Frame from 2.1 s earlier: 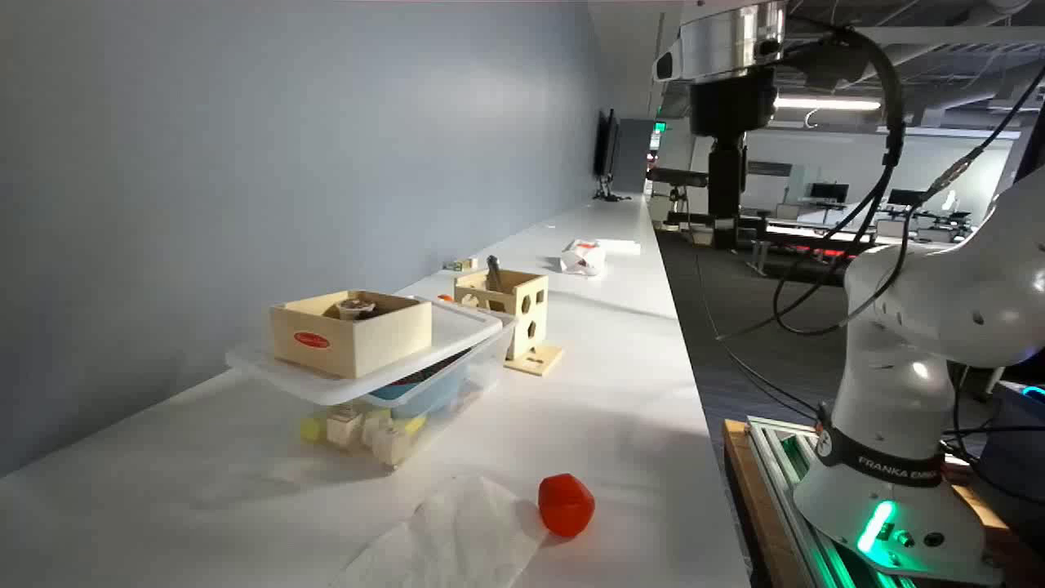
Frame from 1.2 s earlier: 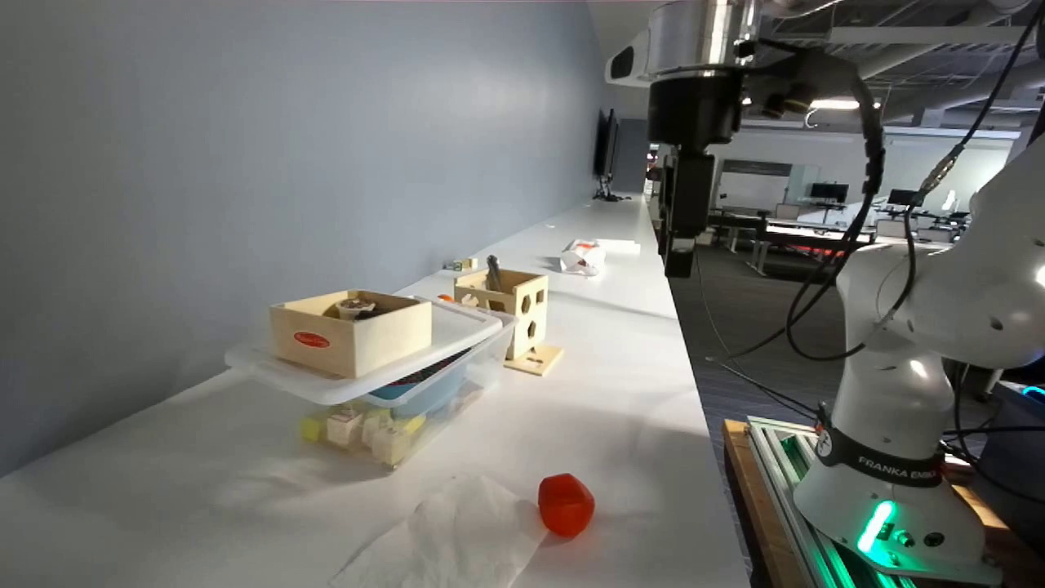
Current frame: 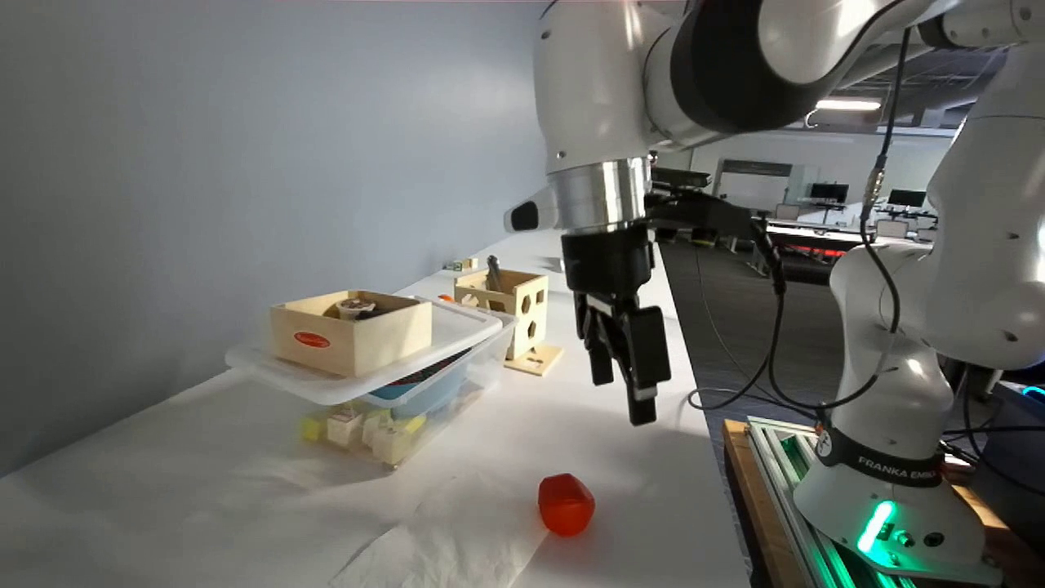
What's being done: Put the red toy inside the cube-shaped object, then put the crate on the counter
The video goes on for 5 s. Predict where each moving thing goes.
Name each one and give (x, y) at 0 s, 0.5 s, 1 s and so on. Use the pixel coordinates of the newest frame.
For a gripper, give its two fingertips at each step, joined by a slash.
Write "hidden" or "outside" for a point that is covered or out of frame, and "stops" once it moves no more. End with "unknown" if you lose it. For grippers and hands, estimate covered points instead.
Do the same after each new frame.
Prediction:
red toy: (565, 505) (565, 505) (565, 505) (565, 504) (562, 500) (558, 490) (534, 402) (517, 346) (495, 303) (480, 250) (490, 244)
gripper: (601, 382)/(636, 418) (573, 445)/(603, 488) (561, 446)/(581, 494) (560, 447)/(574, 499) (566, 469)/(579, 512) (564, 477)/(569, 498) (539, 380)/(533, 390) (536, 353)/(528, 360) (506, 302)/(492, 303) (493, 245)/(477, 242) (490, 248)/(475, 246)

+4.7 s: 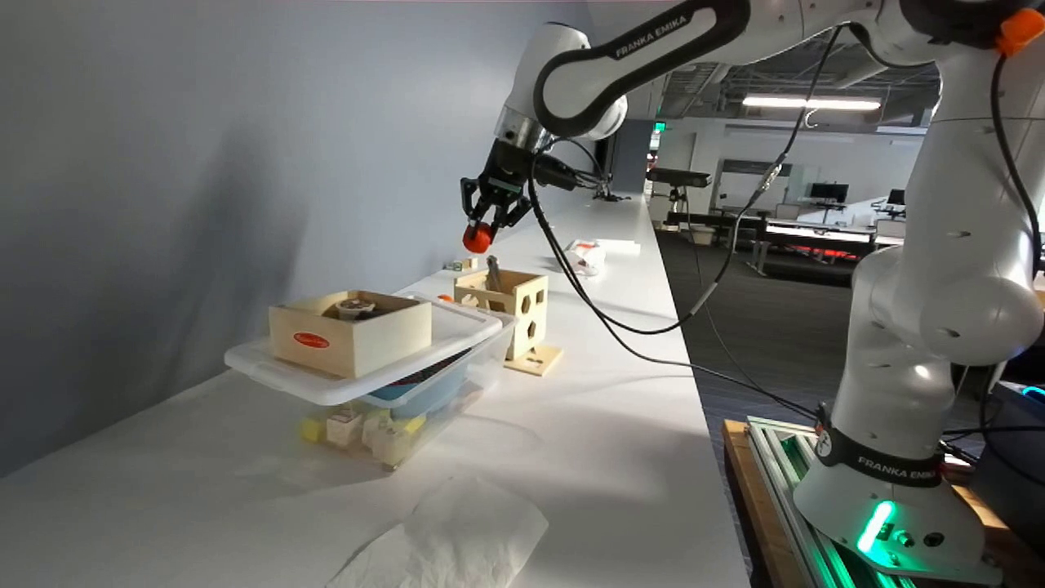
red toy: (477, 238) (497, 246) (504, 256) (514, 289) (519, 309) stops
wooden crate with red label: (351, 332) (351, 332) (351, 332) (351, 332) (351, 332) (351, 332) (351, 332) (351, 332) (351, 330) (351, 327) (367, 310)
gripper: (487, 241)/(472, 238) (500, 248)/(485, 246) (512, 259)/(497, 259) (526, 261)/(492, 261) (518, 253)/(470, 253) (517, 246)/(473, 247) (475, 260)/(434, 261) (434, 288)/(389, 293) (405, 304)/(379, 308) (399, 302)/(396, 303) (411, 287)/(408, 287)

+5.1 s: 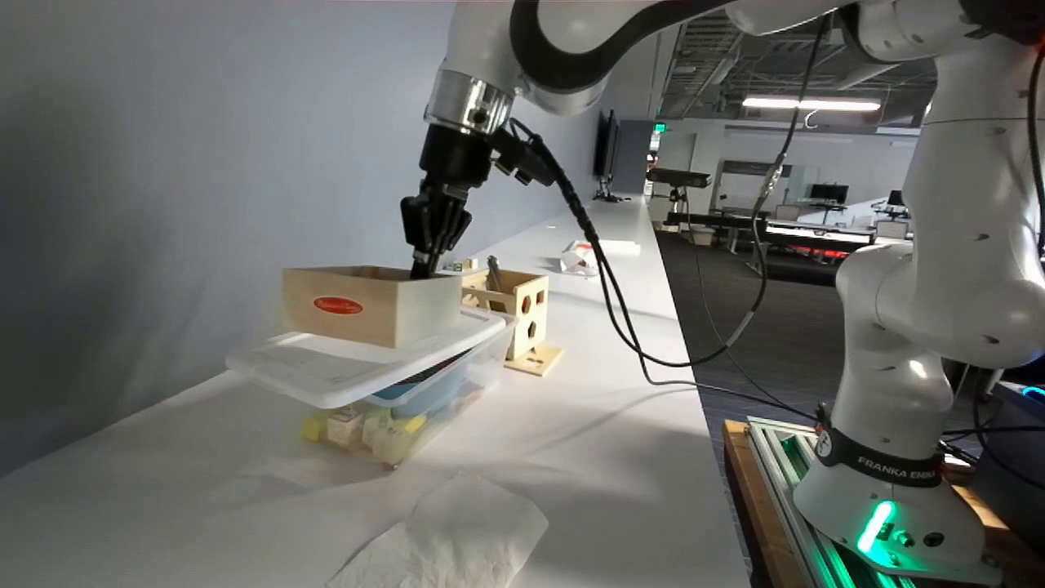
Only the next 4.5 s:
wooden crate with red label: (372, 304) (456, 320) (532, 346) (547, 369) (551, 382) (550, 384) (551, 386) (559, 392) (570, 405) (573, 416)
gripper: (421, 280)/(419, 280) (492, 287)/(490, 288) (558, 311)/(556, 312) (580, 335)/(579, 337) (582, 346)/(581, 348) (568, 355)/(567, 356) (580, 354)/(578, 356) (582, 354)/(581, 356) (594, 357)/(590, 365) (595, 339)/(584, 360)

